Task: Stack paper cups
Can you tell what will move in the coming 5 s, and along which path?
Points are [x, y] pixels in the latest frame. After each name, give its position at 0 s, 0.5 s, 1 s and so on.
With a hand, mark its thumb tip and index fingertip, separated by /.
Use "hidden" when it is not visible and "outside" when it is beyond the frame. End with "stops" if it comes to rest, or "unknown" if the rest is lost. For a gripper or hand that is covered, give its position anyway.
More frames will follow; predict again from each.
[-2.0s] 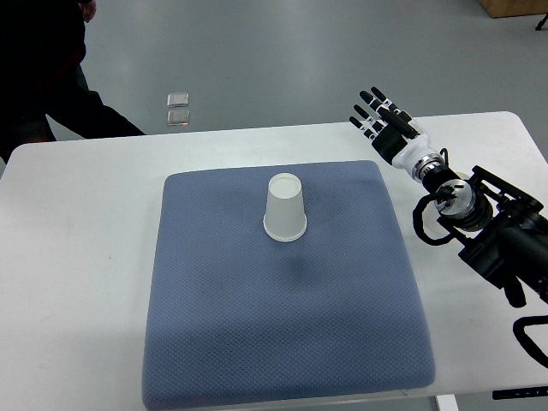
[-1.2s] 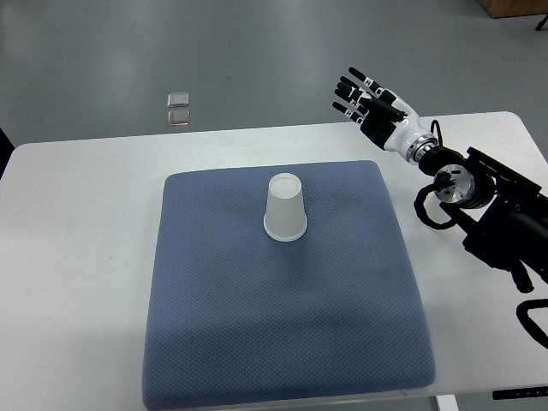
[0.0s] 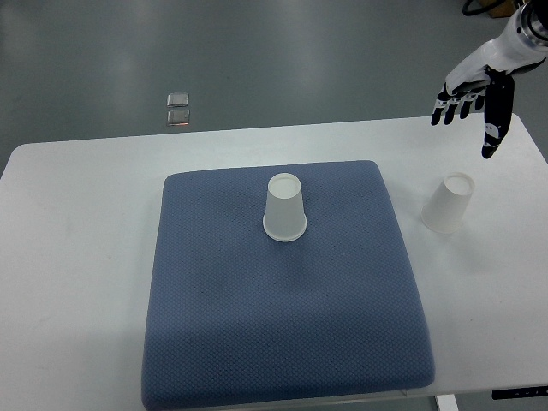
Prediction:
white paper cup: [448, 204] [448, 204] [448, 204] [448, 204] [448, 204] [448, 204] [447, 203] [447, 195] [447, 143] [413, 99] [347, 107]
five-fingered robot hand: [486, 156]/[433, 123] [487, 143]/[436, 108] [474, 173]/[440, 138] [466, 197]/[436, 163] [465, 207]/[437, 173] [461, 212]/[434, 179] [462, 210]/[438, 181] [463, 200]/[441, 174] [466, 147]/[438, 121] [435, 102]/[399, 77] [369, 109]/[333, 83]

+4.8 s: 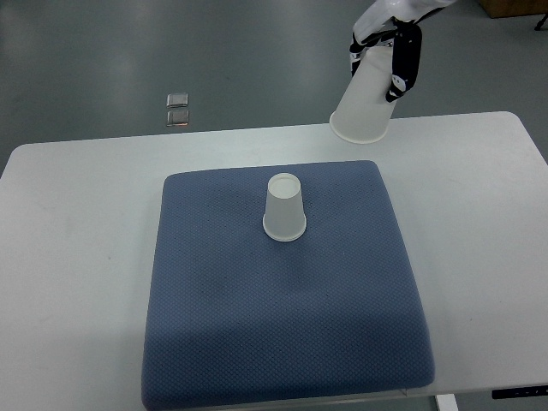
white paper cup: [366, 97] [317, 122] [286, 139] [286, 147] [288, 158] [286, 163] [283, 168] [284, 172] [282, 174] [283, 192] [284, 204]
five-fingered robot hand: [390, 99]/[353, 74] [338, 124]/[302, 98] [306, 141]/[272, 115] [305, 149]/[274, 123] [307, 161]/[278, 135] [305, 166]/[276, 141] [303, 171]/[274, 146] [305, 177]/[275, 151] [304, 180]/[274, 153] [306, 185]/[271, 152] [289, 176]/[255, 134]

